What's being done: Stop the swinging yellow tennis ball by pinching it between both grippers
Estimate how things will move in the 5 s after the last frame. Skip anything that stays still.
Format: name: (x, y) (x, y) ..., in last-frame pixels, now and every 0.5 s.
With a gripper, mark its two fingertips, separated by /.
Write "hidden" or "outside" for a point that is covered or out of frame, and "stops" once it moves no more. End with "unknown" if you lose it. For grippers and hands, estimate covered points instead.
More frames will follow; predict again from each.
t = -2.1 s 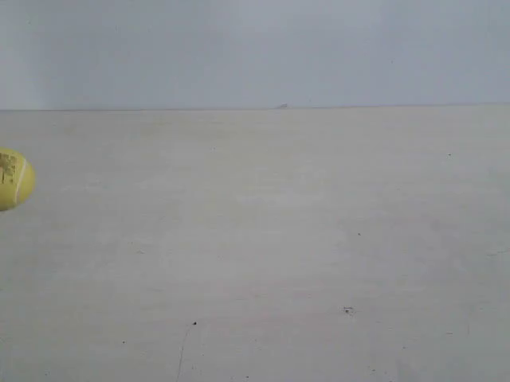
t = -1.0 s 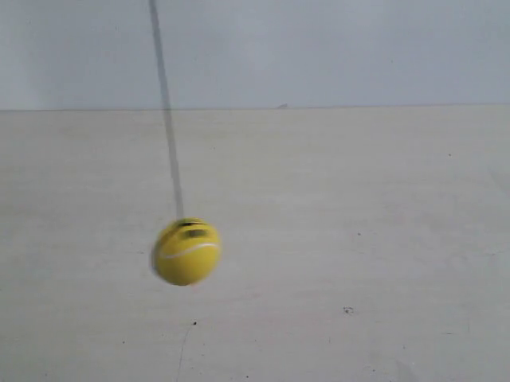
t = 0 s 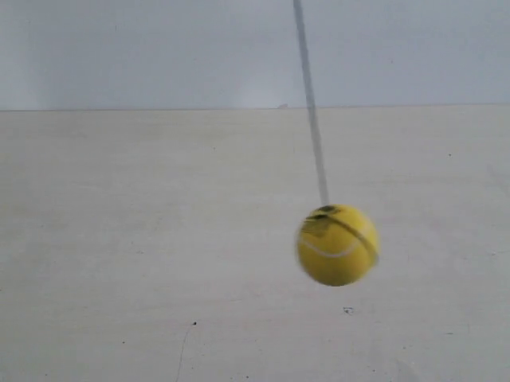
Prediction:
yellow tennis ball: (337, 245) (84, 206) (101, 236) (118, 267) (135, 297) (264, 256) (189, 273) (183, 277) (207, 275) (231, 272) (239, 269)
robot's left gripper: outside (40, 139)/(44, 142) (107, 192)/(109, 196) (119, 215)/(120, 218) (124, 210)/(125, 214) (130, 219)/(131, 222) (135, 228)/(135, 231) (136, 236)/(136, 240) (137, 241)/(137, 245) (155, 252)/(155, 256) (156, 246)/(156, 250)
robot's right gripper: outside (453, 120)/(453, 120) (386, 154)/(386, 154) (357, 179)/(357, 179) (337, 193)/(337, 193) (329, 202)/(329, 202) (326, 219)/(326, 219) (317, 239)/(317, 239) (304, 251)/(304, 251) (286, 252)/(286, 252) (283, 242)/(283, 242)

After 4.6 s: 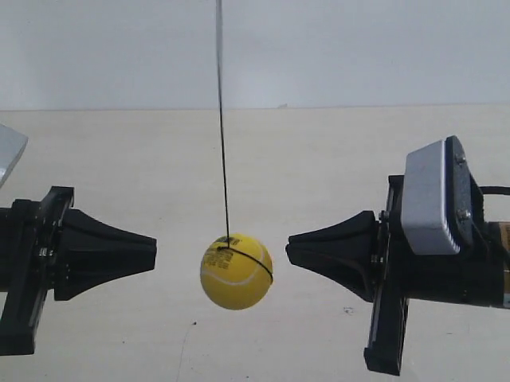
yellow tennis ball: (236, 271) (239, 268) (262, 283) (256, 272) (237, 243) (244, 234) (248, 252) (255, 256) (243, 246) (243, 242) (244, 237)
robot's left gripper: (156, 249)/(156, 253) (156, 246)/(156, 250) (156, 239)/(156, 243) (186, 270)/(186, 274) (186, 270)/(186, 274) (187, 255)/(187, 258) (192, 235)/(192, 239) (194, 240)/(194, 243) (194, 242)/(194, 245) (194, 237)/(195, 241) (211, 242)/(211, 246)
robot's right gripper: (287, 249)/(287, 249) (278, 245)/(278, 245) (268, 252)/(268, 252) (271, 260)/(271, 260) (274, 253)/(274, 253) (275, 248)/(275, 248) (279, 230)/(279, 230) (279, 228)/(279, 228) (281, 229)/(281, 229) (278, 228)/(278, 228) (276, 238)/(276, 238)

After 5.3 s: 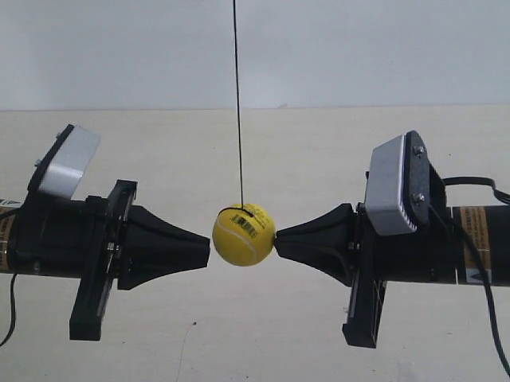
yellow tennis ball: (244, 235) (248, 239) (252, 243) (256, 247) (250, 246) (249, 254) (251, 257) (251, 256) (251, 256) (253, 254) (260, 247)
robot's left gripper: (211, 250)/(211, 253) (216, 244)/(216, 248) (217, 231)/(217, 234) (217, 232)/(217, 236) (217, 231)/(217, 234) (224, 234)/(224, 238) (225, 234)/(225, 238) (225, 234)/(225, 238) (225, 234)/(225, 238) (224, 235)/(224, 239) (218, 226)/(218, 230)
robot's right gripper: (275, 244)/(275, 244) (281, 236)/(281, 236) (283, 225)/(283, 225) (284, 231)/(284, 231) (280, 233)/(280, 233) (280, 233)/(280, 233) (278, 234)/(278, 234) (278, 234)/(278, 234) (278, 234)/(278, 234) (278, 234)/(278, 234) (284, 216)/(284, 216)

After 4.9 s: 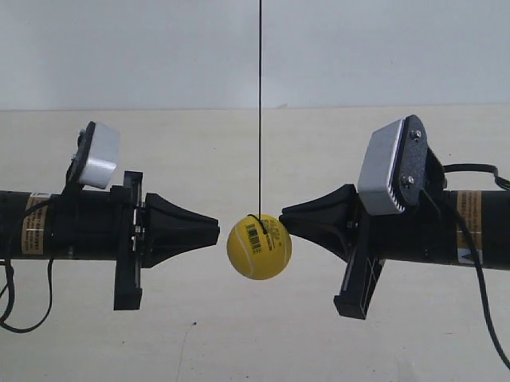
yellow tennis ball: (259, 247) (262, 247) (244, 255) (243, 240) (220, 251) (228, 250) (227, 256) (220, 265) (213, 272) (204, 265) (196, 259)
robot's left gripper: (219, 230)/(220, 233) (217, 211)/(218, 214) (180, 167)/(181, 170) outside outside stops
robot's right gripper: (282, 220)/(282, 220) (288, 190)/(288, 190) (311, 152)/(311, 152) outside outside outside outside outside (507, 196)/(507, 196) outside outside

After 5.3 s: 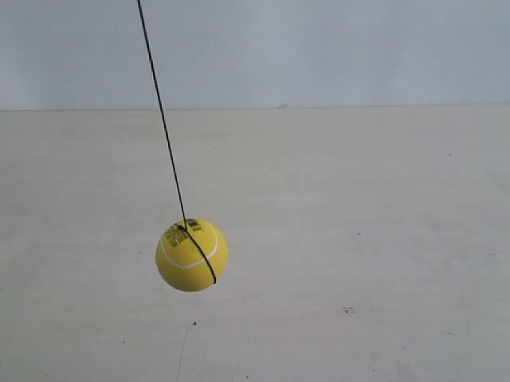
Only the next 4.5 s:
yellow tennis ball: (191, 255) (175, 262) (187, 269) (199, 278) (183, 275) (217, 287) (215, 286) (201, 280) (216, 289) (188, 279)

